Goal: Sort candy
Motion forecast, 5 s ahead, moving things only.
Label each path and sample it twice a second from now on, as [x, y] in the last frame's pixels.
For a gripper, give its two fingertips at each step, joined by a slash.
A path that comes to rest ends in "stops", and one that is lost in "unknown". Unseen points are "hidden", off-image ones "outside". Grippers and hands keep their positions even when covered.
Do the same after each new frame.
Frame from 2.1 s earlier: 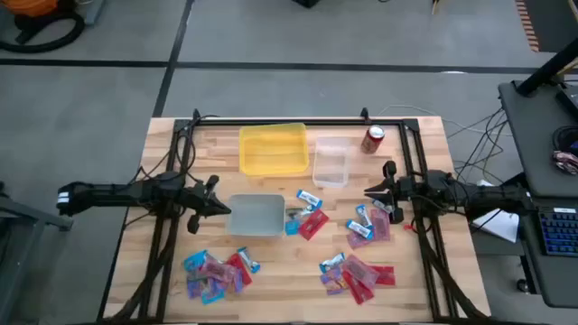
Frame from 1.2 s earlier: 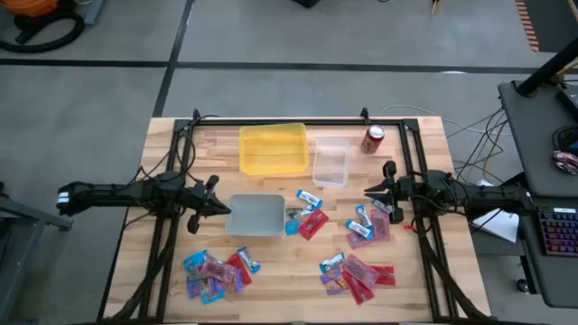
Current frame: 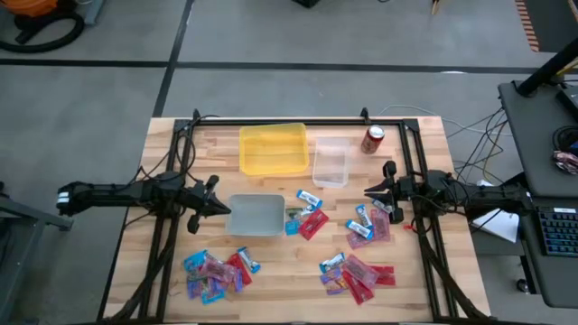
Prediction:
robot's left gripper: [231, 213]/[231, 213] [231, 213]/[231, 213] [231, 209]/[231, 209] [220, 192]/[220, 192] [225, 177]/[225, 177] [237, 181]/[237, 181] [236, 186]/[236, 186] [236, 181]/[236, 181] [237, 178]/[237, 178] [243, 179]/[243, 179] [244, 180]/[244, 180]
robot's right gripper: [362, 195]/[362, 194] [362, 195]/[362, 194] [362, 195]/[362, 194] [362, 195]/[362, 194] [361, 185]/[361, 183] [362, 198]/[363, 198] [373, 203]/[375, 203] [371, 207]/[372, 206] [360, 213]/[368, 209] [356, 216]/[366, 212] [360, 212]/[362, 211]

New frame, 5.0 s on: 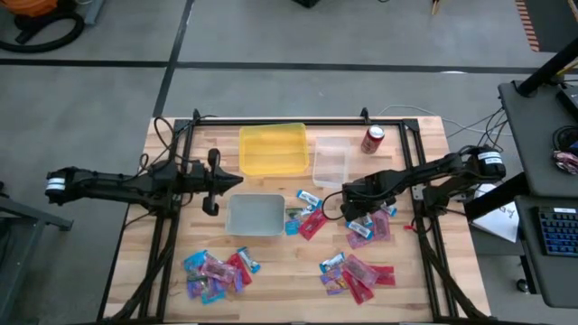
blue and white candy bar: [364, 216] [350, 204] [328, 182] [301, 149] [293, 146] [286, 143] hidden [286, 155] stops
robot's left gripper: [244, 180]/[244, 180] [245, 180]/[245, 180] [245, 181]/[245, 181] [245, 181]/[245, 181] [245, 181]/[245, 181] [248, 183]/[248, 183] [249, 198]/[249, 198] [244, 232]/[244, 232] [204, 271]/[204, 271] [210, 270]/[209, 275] [212, 263]/[212, 275]
robot's right gripper: [360, 212]/[362, 211] [358, 210]/[359, 209] [321, 180]/[321, 179] [297, 142]/[298, 141] [287, 139]/[288, 137] [280, 142]/[286, 135] [276, 153]/[283, 144] [288, 183]/[292, 171] [296, 214]/[298, 200] stops

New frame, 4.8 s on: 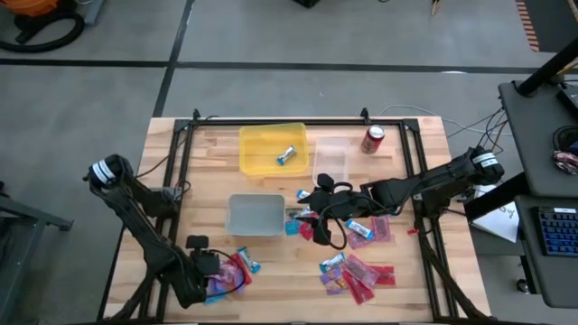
pinkish red candy packet: [218, 269] [218, 269] [218, 269] [218, 269] [218, 269] [218, 269] [218, 270] [218, 270] [226, 252] [241, 223] [253, 209]
robot's left gripper: [211, 265]/[210, 277] [212, 262]/[212, 273] [212, 266]/[212, 269] [210, 269]/[210, 269] [213, 267]/[213, 267] [213, 267]/[213, 278] [213, 264]/[214, 276] [213, 268]/[213, 269] [215, 262]/[215, 262] [241, 212]/[241, 212] [249, 203]/[249, 209]
robot's right gripper: [297, 217]/[298, 203] [297, 218]/[298, 204] [297, 218]/[298, 204] [298, 218]/[299, 204] [298, 218]/[300, 205] [298, 218]/[300, 205] [298, 219]/[300, 205] [298, 219]/[300, 205] [298, 219]/[300, 205] [306, 220]/[308, 207] [314, 220]/[316, 207]

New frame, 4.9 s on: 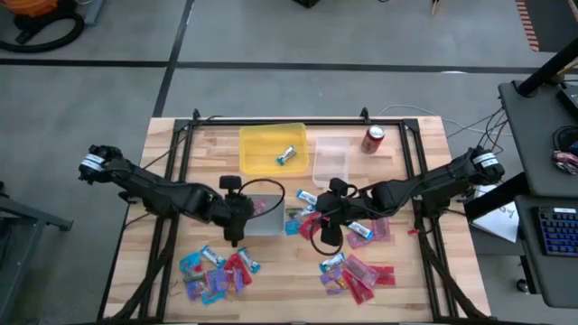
robot's left gripper: [249, 203]/[249, 208] [248, 204]/[247, 212] [242, 193]/[242, 198] [235, 180]/[236, 185] [237, 181]/[238, 186] [239, 183]/[240, 188] [240, 183]/[241, 188] [244, 185]/[245, 190] [248, 189]/[249, 194] stops
robot's right gripper: [313, 220]/[316, 207] [320, 218]/[324, 206] [344, 222]/[352, 214] [355, 230]/[363, 221] [341, 230]/[343, 218] [317, 225]/[316, 213] [317, 225]/[316, 219] [315, 221]/[315, 221] [305, 225]/[305, 225] [307, 228]/[306, 224] [313, 233]/[308, 218]

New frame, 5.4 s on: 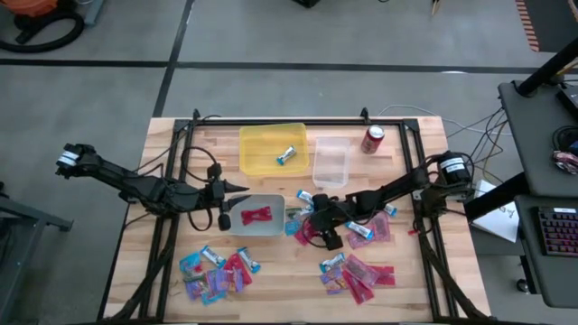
red candy packet: [308, 230] [310, 231] [302, 224] [288, 223] [274, 221] [266, 220] stops
robot's left gripper: [249, 190]/[250, 195] [250, 190]/[251, 195] [247, 187]/[248, 192] [234, 196]/[234, 201] [217, 230]/[216, 235] [213, 249]/[211, 254] [212, 255]/[210, 267] [214, 251]/[212, 261] [214, 253]/[212, 263] [213, 258]/[212, 262] [213, 262]/[212, 262]
robot's right gripper: [314, 234]/[310, 222] [314, 232]/[313, 231] [303, 222]/[303, 222] [270, 203]/[271, 203] [265, 208]/[266, 204] [269, 210]/[271, 199] [285, 205]/[287, 193] [292, 204]/[294, 192] stops

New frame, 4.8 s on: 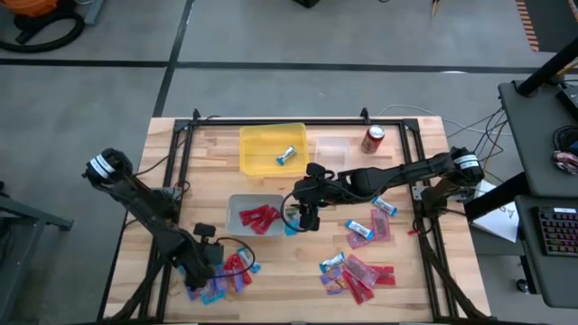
blue and white candy bar: hidden [226, 225] [240, 175] [254, 137] [266, 142] [273, 148] stops
blue and clear candy packet: [294, 221] [294, 221] [294, 221] [294, 221] [294, 221] [294, 221] [294, 221] [293, 221] [293, 220] [298, 212] [302, 204]
robot's left gripper: [212, 259]/[212, 259] [229, 223]/[229, 223] [249, 147]/[249, 147] [258, 139]/[258, 140] [267, 141]/[268, 144] [267, 138]/[269, 145] [269, 159]/[269, 166] [259, 178]/[258, 186] stops
robot's right gripper: [292, 204]/[294, 193] [303, 211]/[304, 200] [315, 198]/[315, 188] [319, 183]/[322, 174] [316, 181]/[320, 174] [313, 194]/[316, 186] [302, 209]/[303, 200] [296, 214]/[298, 205] [295, 214]/[297, 207] [296, 210]/[296, 210] [299, 203]/[299, 203]

